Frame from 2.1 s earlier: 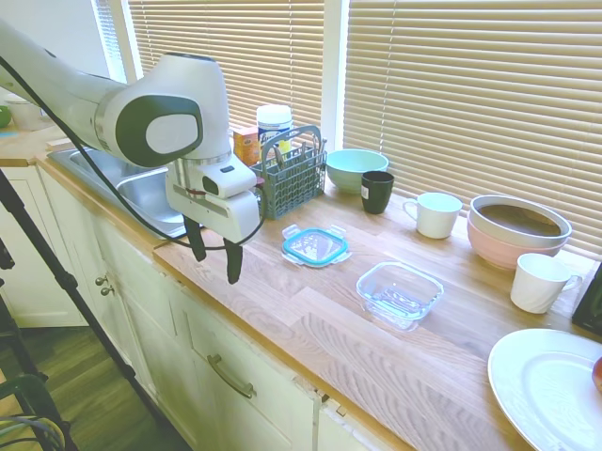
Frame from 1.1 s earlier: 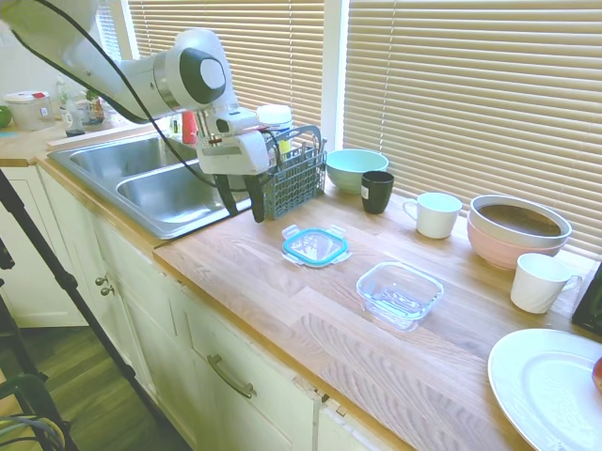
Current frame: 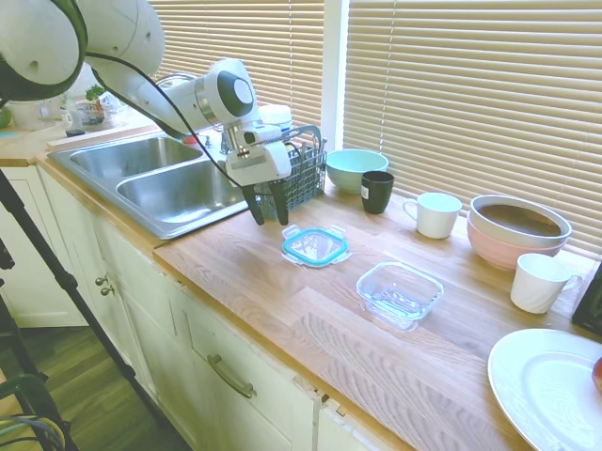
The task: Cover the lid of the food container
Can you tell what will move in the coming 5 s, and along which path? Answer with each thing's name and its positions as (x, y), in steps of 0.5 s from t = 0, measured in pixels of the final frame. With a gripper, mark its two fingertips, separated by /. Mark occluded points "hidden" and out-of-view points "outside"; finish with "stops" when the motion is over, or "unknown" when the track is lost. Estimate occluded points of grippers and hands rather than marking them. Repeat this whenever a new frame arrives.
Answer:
clear lid with blue rim: (315, 247) (315, 247) (315, 247) (316, 247) (319, 248) (325, 251) (332, 254) (331, 254) (320, 244) (306, 233) (292, 221)
gripper: (282, 219)/(263, 220) (293, 228)/(273, 229) (301, 232)/(281, 235) (307, 232)/(287, 235) (311, 231)/(290, 235) (309, 235)/(294, 239) (306, 241)/(301, 242) (303, 240)/(303, 240) (294, 220)/(294, 220) (286, 201)/(286, 201) (283, 190)/(283, 190)

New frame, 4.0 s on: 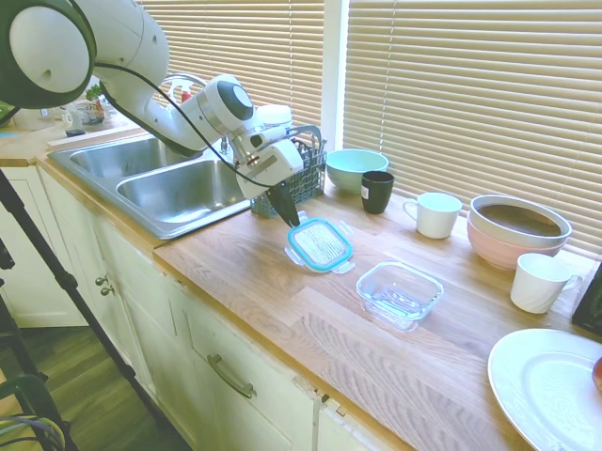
clear lid with blue rim: (320, 244) (306, 233) (292, 221) (285, 216) (293, 216) (314, 221) (342, 231) (358, 235) (361, 240) (364, 244) (369, 244)
gripper: (294, 220)/(294, 220) (286, 201)/(286, 201) (283, 190)/(283, 190) (280, 183)/(280, 183) (286, 177)/(286, 177) (309, 193)/(309, 193) (339, 196)/(339, 196) (356, 196)/(356, 196) (360, 204)/(360, 204) (363, 208)/(363, 208) (372, 206)/(372, 206)

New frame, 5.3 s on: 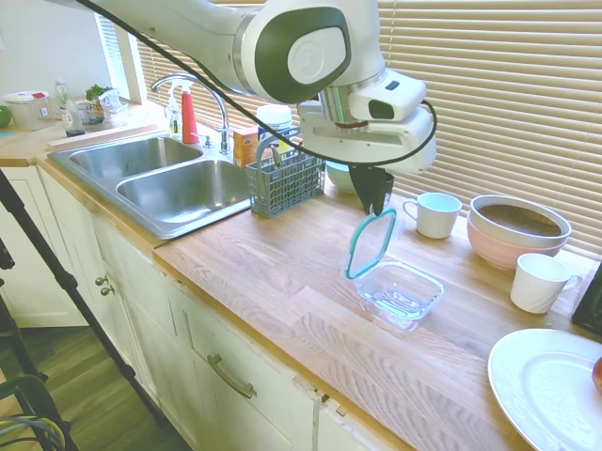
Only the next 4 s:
clear lid with blue rim: (372, 243) (380, 250) (388, 258) (394, 266) (399, 274) (405, 283) stops
gripper: (374, 208)/(374, 208) (388, 220)/(388, 220) (400, 233)/(400, 233) (425, 248)/(425, 248) (445, 275)/(445, 275) (443, 294)/(443, 294) (442, 300)/(442, 300) (441, 302)/(439, 300) (452, 299)/(436, 290)

